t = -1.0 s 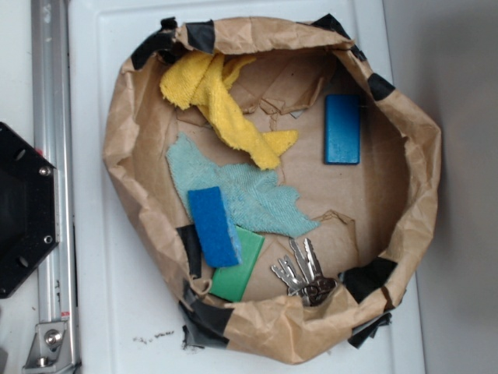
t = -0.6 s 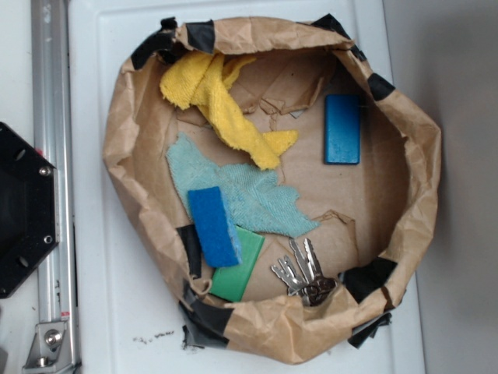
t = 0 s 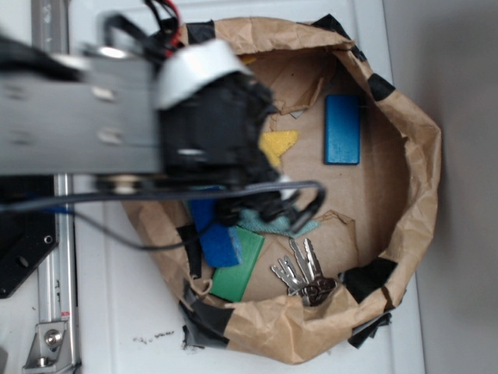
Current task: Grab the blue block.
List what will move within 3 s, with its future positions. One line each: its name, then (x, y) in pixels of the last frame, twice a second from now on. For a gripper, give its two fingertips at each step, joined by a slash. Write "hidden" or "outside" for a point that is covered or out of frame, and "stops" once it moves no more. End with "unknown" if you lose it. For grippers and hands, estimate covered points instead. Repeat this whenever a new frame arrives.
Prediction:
blue block: (342, 129) (342, 129) hidden (342, 129) hidden hidden (257, 180)
yellow cloth: (220, 107) (220, 107) (220, 107) (220, 107) (220, 107) (214, 108) (208, 108)
light teal cloth: (235, 192) (235, 192) (235, 192) (235, 192) (235, 192) (225, 201) (215, 210)
blue sponge: (215, 227) (215, 227) (216, 227) (217, 227) (217, 226) (202, 236) (188, 246)
green block: (237, 263) (236, 263) (237, 262) (238, 262) (238, 263) (231, 267) (226, 271)
robot gripper: (266, 109)/(286, 210) (339, 86)/(361, 168) (363, 91)/(381, 160) (365, 94)/(381, 160) (350, 103)/(371, 172) (303, 128)/(324, 204) (266, 144)/(269, 234)

